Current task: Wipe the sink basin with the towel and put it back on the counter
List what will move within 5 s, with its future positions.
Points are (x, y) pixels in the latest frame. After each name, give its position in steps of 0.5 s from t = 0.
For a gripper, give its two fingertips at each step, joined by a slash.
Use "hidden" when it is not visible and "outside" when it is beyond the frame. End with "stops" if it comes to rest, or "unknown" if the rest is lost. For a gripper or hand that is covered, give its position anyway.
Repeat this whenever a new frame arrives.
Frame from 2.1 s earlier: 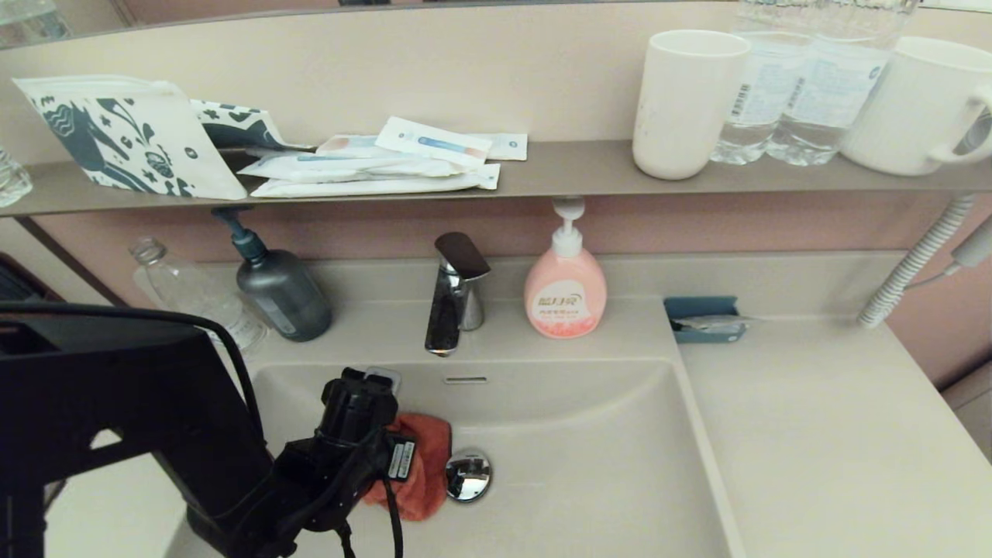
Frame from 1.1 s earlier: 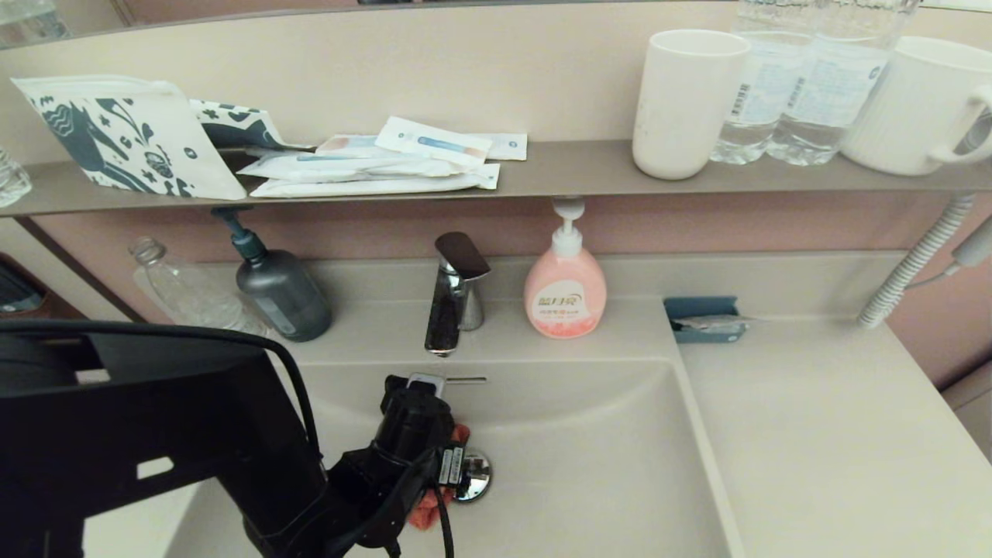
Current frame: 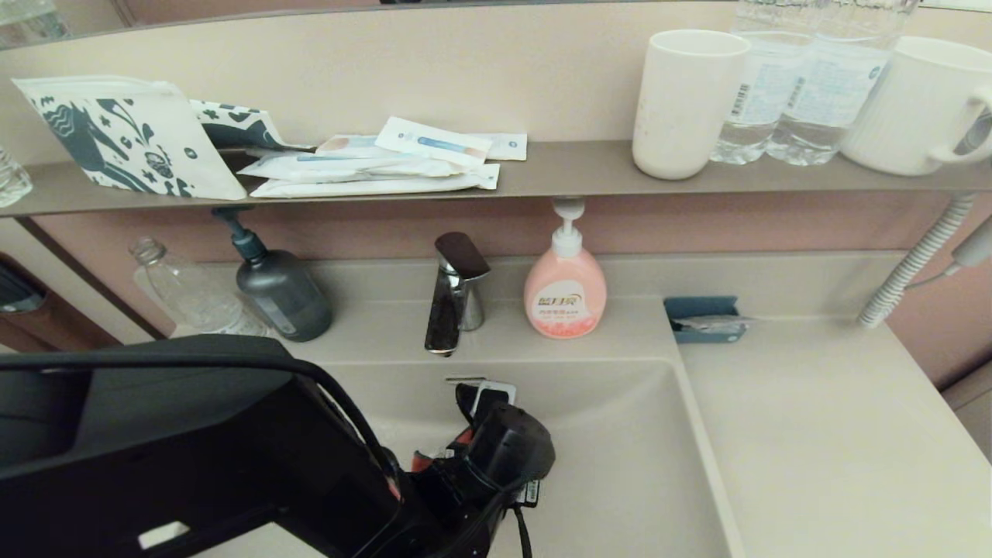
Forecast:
orange-red towel: (463, 477) (495, 473) (526, 455) (525, 438) (501, 438) (474, 443) (469, 449) (474, 454) (485, 462) hidden hidden
robot's left gripper: (508, 450)/(510, 450) (534, 447)/(536, 447) (549, 412)/(551, 412) (539, 387)/(542, 387) (495, 391)/(498, 391) (446, 395)/(448, 395) (462, 417)/(464, 417) (457, 440)/(459, 440) (507, 428)/(509, 428) (555, 429)/(557, 430) (539, 457)/(542, 457)

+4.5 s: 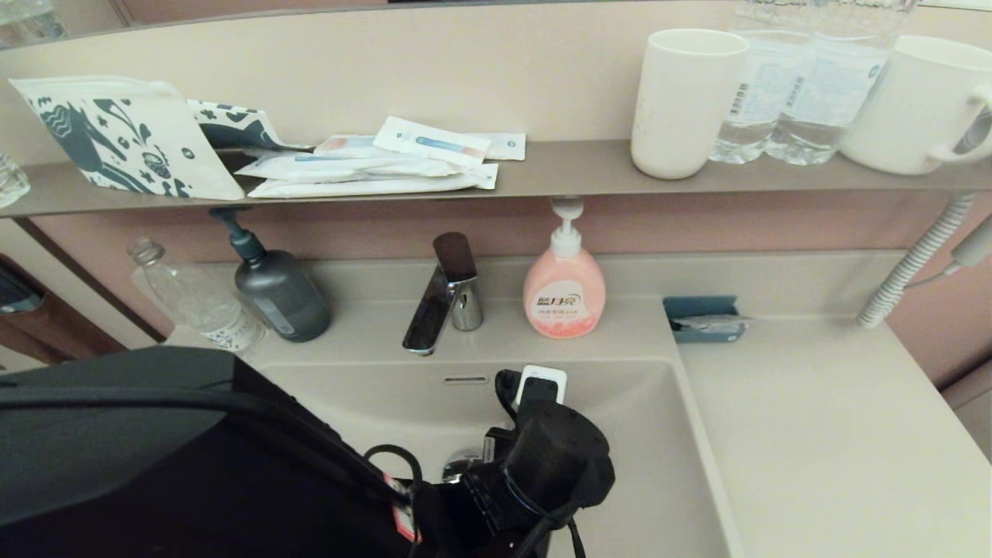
orange-red towel: hidden hidden hidden (376, 506) (339, 485) (330, 460) (319, 448) (306, 436) (291, 423) (277, 414) (282, 436)
robot's left gripper: (552, 427)/(555, 428) (545, 452)/(547, 453) (430, 496)/(432, 496) (339, 479)/(341, 480) (312, 453)/(314, 454) (308, 420)/(310, 420) (298, 411)/(300, 412) (271, 392)/(273, 392) (264, 381)/(267, 381) (255, 369)/(257, 370) (254, 396)/(256, 397)

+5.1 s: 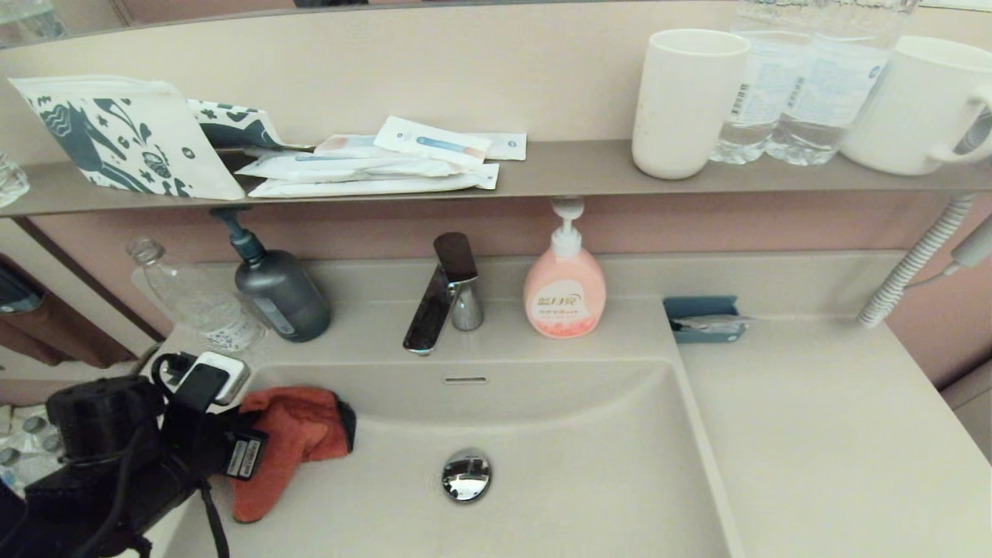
orange-red towel: (284, 442) (280, 460) (275, 474) (270, 479) (291, 487) (316, 475) (319, 456) (297, 418) (307, 399) (320, 381) (335, 365)
robot's left gripper: (253, 410)/(255, 411) (229, 440)/(231, 440) (212, 470)/(214, 471) (208, 472)/(210, 473) (238, 489)/(240, 490) (289, 463)/(292, 464) (298, 425)/(300, 425) (279, 375)/(281, 375) (290, 343)/(292, 343) (327, 332)/(329, 332) (351, 316)/(353, 316)

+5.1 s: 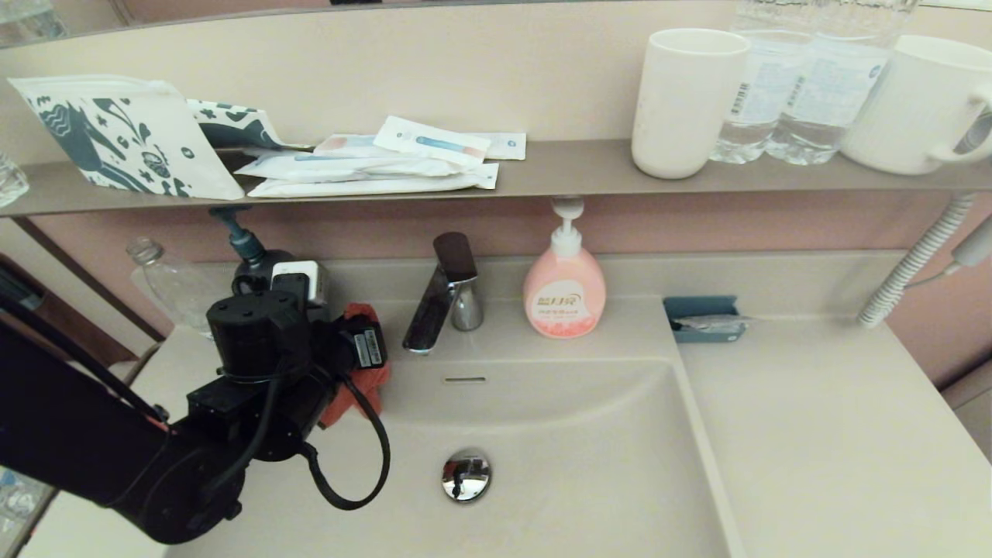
orange-red towel: (346, 364) (359, 365) (368, 358) (375, 357) (375, 357) (376, 357) (379, 357) (379, 356) (379, 355) (384, 356) (393, 362)
robot's left gripper: (358, 315)/(360, 315) (374, 317)/(376, 317) (392, 308)/(394, 308) (412, 314)/(414, 314) (394, 312)/(396, 311) (392, 316)/(394, 316) (419, 311)/(421, 311) (400, 314)/(401, 313) (374, 321)/(376, 320) (400, 315)/(402, 315) (422, 310)/(424, 310)

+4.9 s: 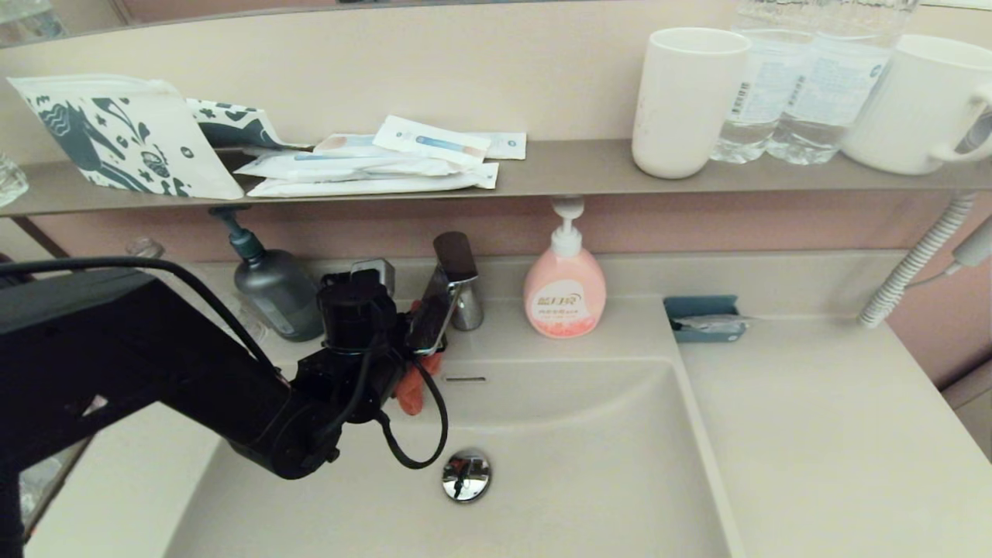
orange-red towel: (397, 358) (382, 373) (367, 388) (330, 401) (252, 410) (194, 420) (180, 428) (182, 422) (185, 408) stops
robot's left gripper: (424, 310)/(426, 310) (397, 316)/(399, 315) (365, 333)/(367, 332) (305, 366)/(307, 366) (202, 376)/(204, 376) (127, 402)/(130, 402) (142, 401)/(145, 401) (187, 387)/(189, 387) (211, 370)/(213, 369) (207, 358)/(209, 358) (201, 362)/(203, 361)

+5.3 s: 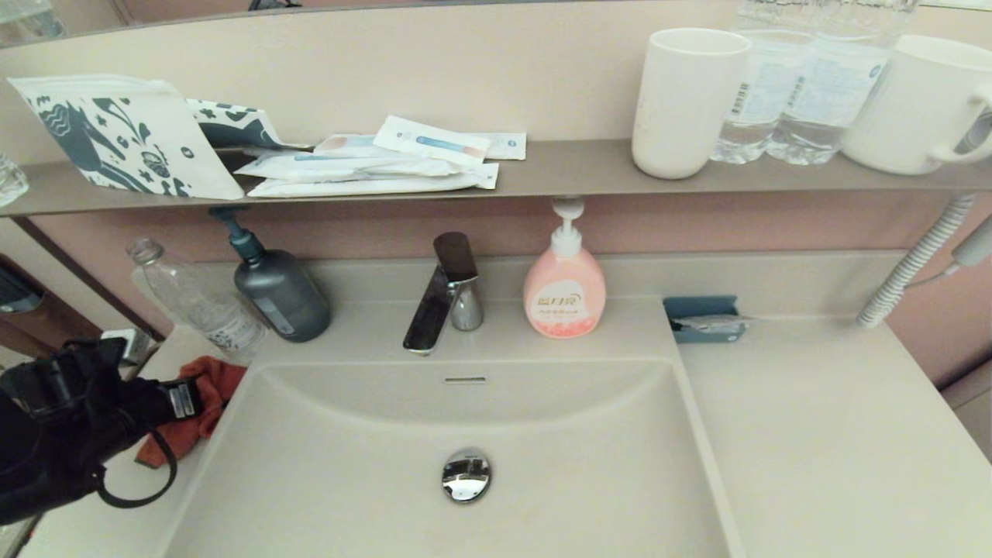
orange-red towel: (189, 408) (177, 431) (164, 450) (174, 428) (183, 406) (185, 404) (180, 412) (161, 453) (141, 488) (135, 498) (133, 499)
robot's left gripper: (201, 386)/(203, 386) (172, 422)/(174, 422) (150, 441)/(153, 441) (180, 395)/(183, 395) (216, 368)/(218, 368) (226, 362)/(228, 362) (221, 380)/(223, 380) (197, 421)/(198, 421) (161, 453)/(163, 453) (142, 473)/(144, 473) (147, 460)/(149, 460)

